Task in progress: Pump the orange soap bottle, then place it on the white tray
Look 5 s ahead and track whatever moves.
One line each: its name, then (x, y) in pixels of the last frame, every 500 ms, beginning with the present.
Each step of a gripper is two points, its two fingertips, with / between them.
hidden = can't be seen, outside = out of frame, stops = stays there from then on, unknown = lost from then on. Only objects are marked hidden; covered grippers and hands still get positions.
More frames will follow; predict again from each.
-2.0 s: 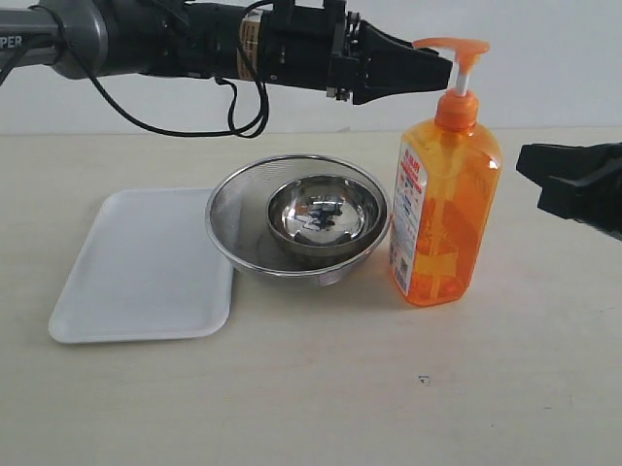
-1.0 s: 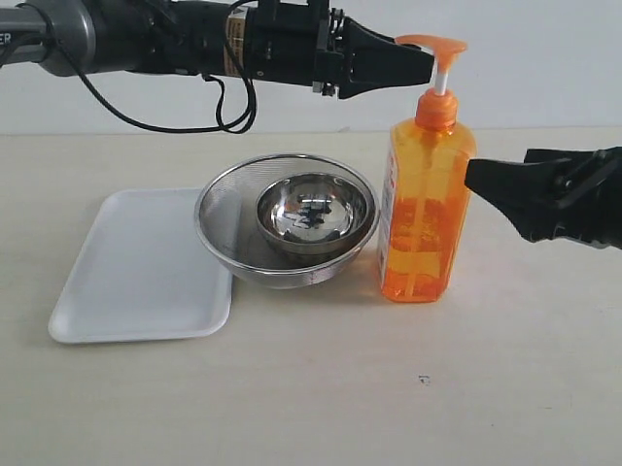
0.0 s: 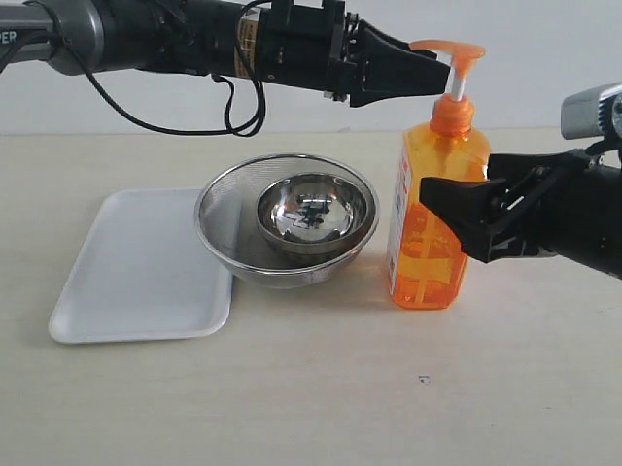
robot's left gripper: (441, 63)/(454, 79) (402, 79)/(411, 99) (380, 41)/(388, 47) (405, 33)/(407, 34) (416, 42)/(418, 44) (420, 44)/(421, 46) (403, 26)/(404, 27) (368, 22)/(369, 24) (325, 85)/(325, 88) (240, 262)/(240, 270) (193, 341)/(193, 350)
robot's right gripper: (423, 188)/(484, 166) (429, 182)/(491, 163) (429, 182)/(491, 163) (428, 181)/(490, 161) (427, 181)/(490, 161) (427, 181)/(490, 161) (427, 181)/(490, 161) (427, 181)/(490, 161) (427, 181)/(489, 161) (428, 189)/(489, 169) (423, 256)/(480, 239)

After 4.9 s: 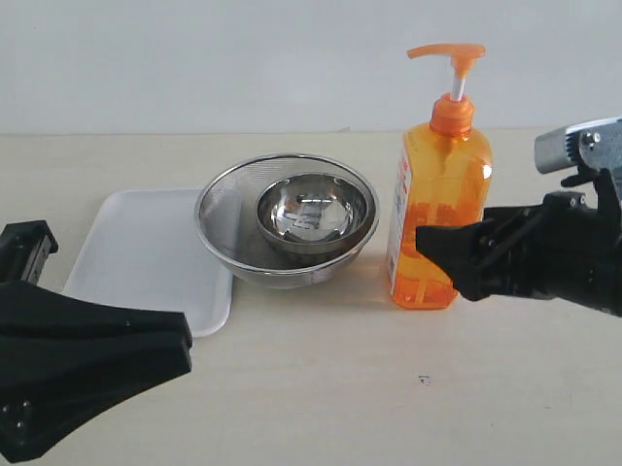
robot's left gripper: (195, 332)/(195, 341) (176, 343)/(177, 353) (170, 331)/(171, 340) stops
robot's right gripper: (421, 231)/(482, 213) (432, 348)/(474, 327) (436, 264)/(481, 256) (411, 271)/(427, 261) (454, 195)/(454, 195) (619, 170)/(619, 170) (541, 187)/(541, 187) (530, 165)/(531, 165) (537, 227)/(537, 227) (569, 219)/(569, 219) (482, 216)/(482, 216)

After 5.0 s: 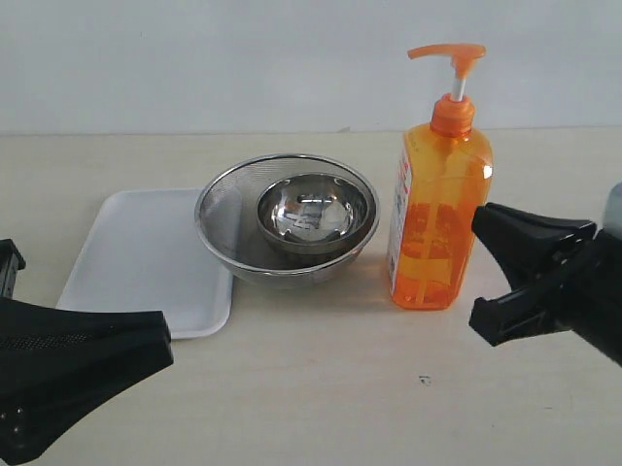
robot's right gripper: (482, 216)/(482, 216) (426, 269)/(426, 269) (453, 248)/(453, 248) (453, 241)/(453, 241) (452, 244)/(454, 243) (395, 249)/(485, 229) (400, 222)/(493, 201) (393, 222)/(482, 204) (382, 204)/(470, 188) (397, 201)/(473, 191) (408, 200)/(467, 190)

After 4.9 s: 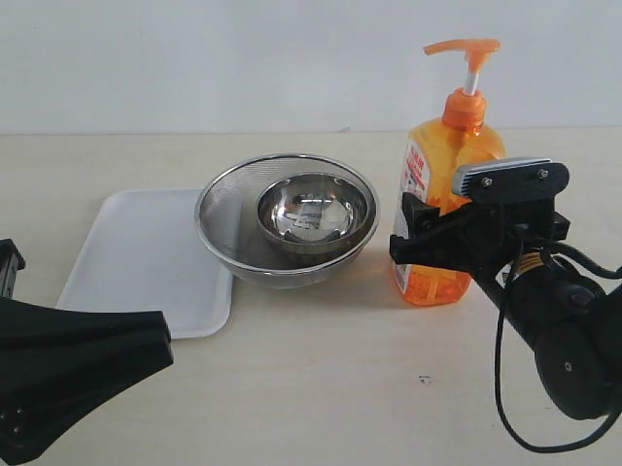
orange soap pump bottle: (449, 193) (452, 188) (447, 185) (442, 182) stops
robot's left gripper: (173, 331)/(174, 339) (173, 331)/(174, 339) (173, 331)/(174, 339) (167, 329)/(168, 338) (146, 165)/(148, 169) (242, 88)/(245, 90) (320, 52)/(322, 53) (381, 14)/(383, 15) (385, 34)/(388, 35) (394, 37)/(397, 38) (401, 47)/(404, 48)
robot's right gripper: (408, 198)/(467, 190) (418, 201)/(476, 179) (415, 198)/(470, 168) (415, 201)/(469, 168) (415, 202)/(468, 168) (422, 202)/(475, 166) (420, 199)/(472, 164) stops

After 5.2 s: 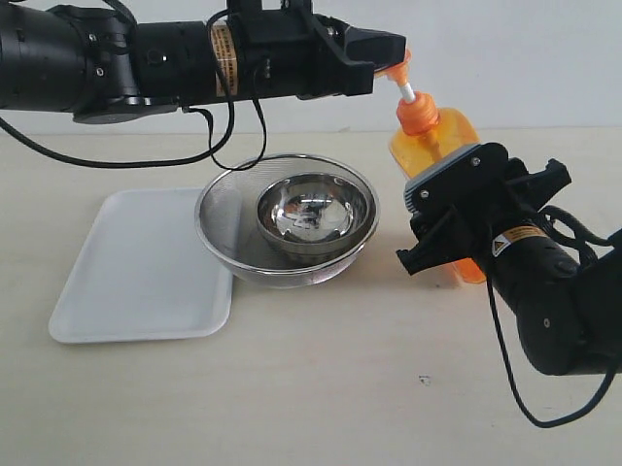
robot's left gripper: (402, 50)/(405, 51) (411, 57)/(414, 58) (412, 60)/(415, 61) (415, 66)/(418, 67) (416, 72)/(418, 73) (419, 71)/(421, 72) (400, 51)/(403, 52) (385, 21)/(388, 23) (385, 56)/(388, 57) (393, 63)/(396, 65) (400, 70)/(403, 71)

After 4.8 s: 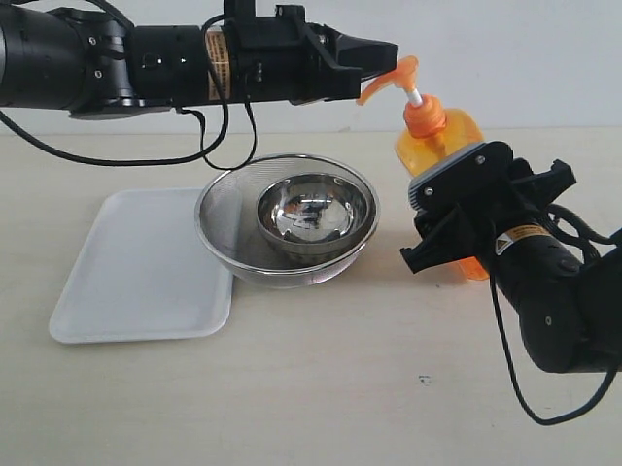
robot's left gripper: (395, 67)/(398, 68) (400, 71)/(403, 72) (401, 71)/(404, 72) (385, 35)/(388, 37) outside (191, 92)/(194, 97) (99, 265)/(102, 272) (60, 314)/(63, 321) (44, 304)/(48, 307) stops
robot's right gripper: (420, 199)/(473, 166) (422, 199)/(475, 166) (422, 199)/(475, 166) (406, 200)/(458, 166) (410, 192)/(465, 166) (409, 189)/(466, 171) (409, 188)/(466, 173) (409, 188)/(466, 174) (413, 187)/(471, 176) stops

